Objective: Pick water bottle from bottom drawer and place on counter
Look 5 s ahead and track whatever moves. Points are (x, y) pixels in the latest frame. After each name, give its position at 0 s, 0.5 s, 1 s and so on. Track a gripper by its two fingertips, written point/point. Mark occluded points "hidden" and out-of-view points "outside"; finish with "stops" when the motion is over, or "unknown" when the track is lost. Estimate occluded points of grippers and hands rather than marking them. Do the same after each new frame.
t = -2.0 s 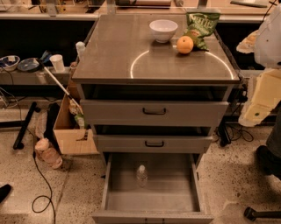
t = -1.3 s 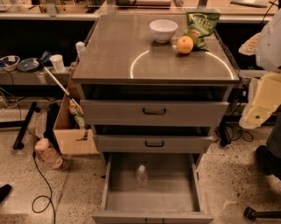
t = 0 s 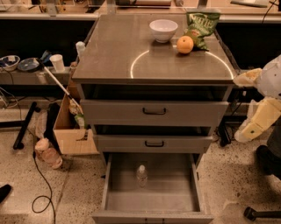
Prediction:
robot gripper: (238, 138)/(235, 81) (236, 135)/(228, 83) (235, 134)/(226, 84) (230, 142)/(227, 91) (222, 149)/(223, 99) (213, 160)/(215, 113) (210, 164)/(212, 118) (207, 168)/(212, 120) (197, 172)/(205, 126) (187, 179)/(197, 135) (180, 185)/(190, 143)

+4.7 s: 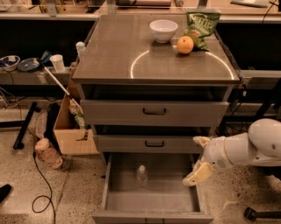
robot gripper: (185, 182)/(195, 139) (178, 186)/(187, 144) (172, 188)/(181, 147) (167, 188)/(176, 149) (161, 189)/(170, 151) (157, 188)/(166, 151) (153, 187)/(162, 151) (150, 185)/(159, 151) (148, 187)/(158, 154) (146, 188)/(157, 155) (142, 188)/(154, 155)

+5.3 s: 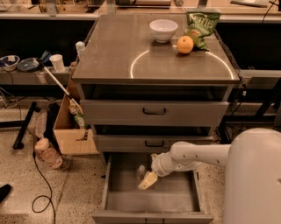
robot gripper: (140, 187)/(152, 155) (139, 187)/(152, 156) (138, 187)/(151, 155) (137, 186)/(151, 155) (136, 185)/(150, 155) (134, 186)/(148, 157) (133, 186)/(147, 157) (133, 187)/(147, 159) (132, 187)/(146, 161) (133, 185)/(144, 164) (134, 179)/(140, 168)

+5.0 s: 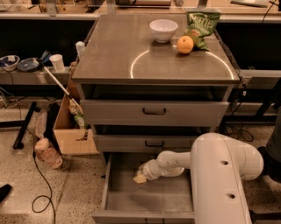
clear plastic water bottle: (141, 178) (141, 178) (142, 177) (144, 176) (145, 174) (146, 173) (148, 170) (148, 164) (149, 159) (148, 159) (150, 157)
robot gripper: (134, 179)/(140, 168) (135, 179)/(140, 168) (136, 178)/(141, 168) (137, 178)/(143, 167) (139, 176)/(144, 165) (140, 174)/(146, 163) (142, 172)/(148, 160) (142, 167)/(148, 155) (142, 162)/(148, 149) (141, 163)/(147, 150) (143, 161)/(150, 148)

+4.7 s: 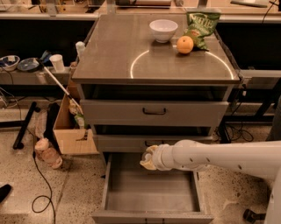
clear plastic water bottle: (148, 159) (151, 156) (155, 153) (157, 147) (158, 140) (159, 135) (160, 132) (162, 126) (165, 120) (167, 117) (167, 112)
robot gripper: (141, 163)/(147, 150) (144, 160)/(151, 147) (148, 157)/(155, 143) (150, 151)/(157, 137) (151, 145)/(158, 130) (151, 140)/(158, 125) (152, 137)/(159, 122) (154, 131)/(161, 115) (157, 126)/(165, 109) (159, 124)/(167, 105) (158, 119)/(165, 99)

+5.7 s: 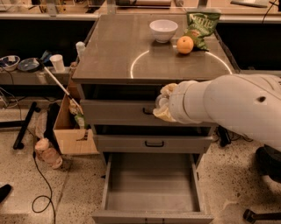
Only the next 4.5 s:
clear plastic water bottle: (163, 104) (164, 90) (165, 71) (165, 73) (165, 64) (164, 51) (163, 48) (162, 52) (160, 56) (159, 58)
robot gripper: (154, 112)/(162, 91) (154, 99)/(162, 77) (154, 82)/(162, 57) (154, 82)/(162, 58) (154, 74)/(162, 50) (154, 62)/(162, 37) (154, 58)/(161, 35) (152, 62)/(159, 39) (150, 64)/(157, 43) (149, 65)/(156, 44)

